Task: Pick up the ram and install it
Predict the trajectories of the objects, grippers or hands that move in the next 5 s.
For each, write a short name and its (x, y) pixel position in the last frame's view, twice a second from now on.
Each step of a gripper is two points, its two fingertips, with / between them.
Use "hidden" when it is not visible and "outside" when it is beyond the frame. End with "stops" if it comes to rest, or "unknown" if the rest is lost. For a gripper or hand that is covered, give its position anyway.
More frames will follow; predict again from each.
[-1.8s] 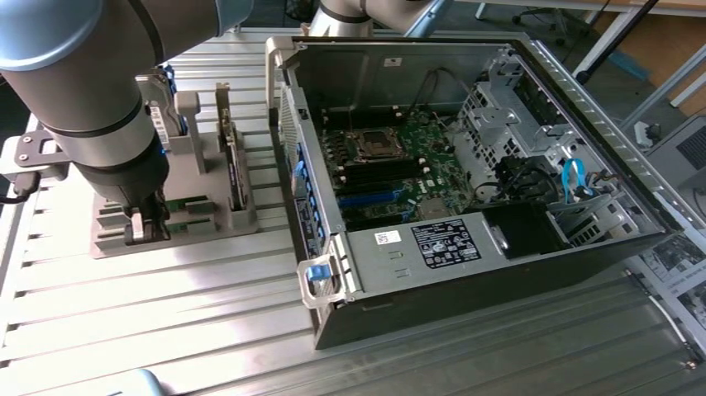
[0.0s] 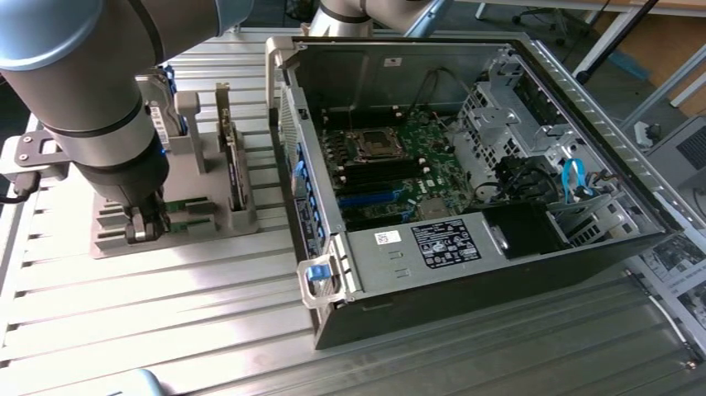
gripper: (160, 230)/(160, 231) (159, 229)/(159, 230) (159, 228)/(159, 229) (158, 226)/(158, 228) (158, 225)/(158, 227) (157, 224)/(157, 226) (157, 223)/(157, 224) (156, 222)/(156, 223) stops

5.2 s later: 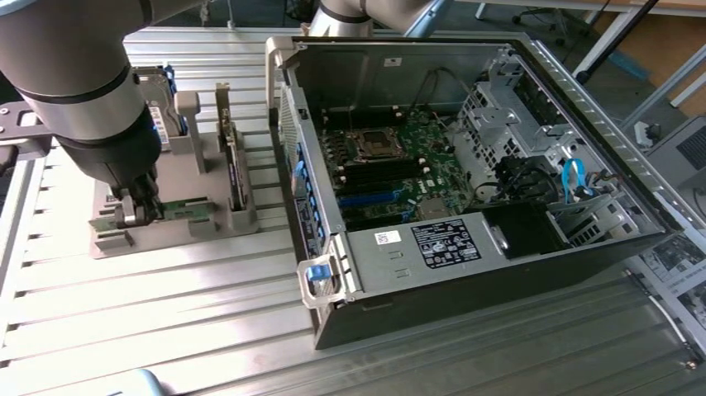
green RAM stick: (150, 220) (149, 217) (148, 215) (147, 213) (146, 211) (145, 208) (144, 206) (142, 205) (141, 203) stops
gripper: (153, 216)/(154, 217) (152, 214)/(152, 215) (152, 212)/(152, 213) (151, 209)/(151, 211) (149, 207)/(149, 209) (149, 205)/(149, 207) (148, 203)/(148, 204) (147, 201)/(147, 203) stops

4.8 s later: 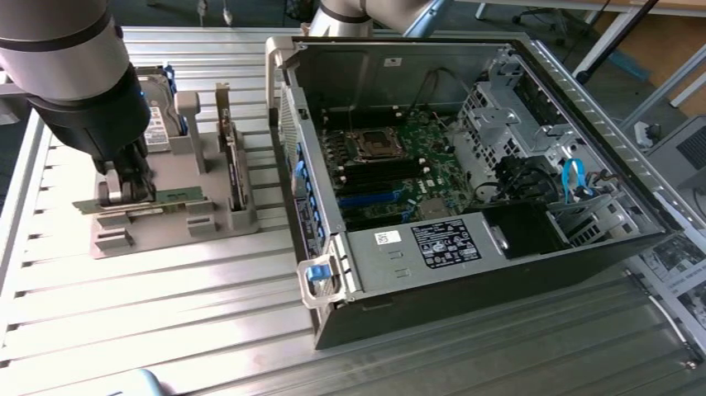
green RAM stick: (140, 200) (139, 199) (138, 197) (137, 195) (135, 193) (135, 191) (133, 190) (132, 187) (131, 185) stops
gripper: (145, 197)/(145, 199) (144, 195)/(144, 197) (143, 193)/(143, 194) (142, 191)/(142, 193) (142, 189)/(142, 191) (141, 187)/(141, 189) (140, 185)/(140, 187) (139, 183)/(139, 184) (138, 180)/(138, 182) (136, 177)/(136, 179) (135, 175)/(135, 177)

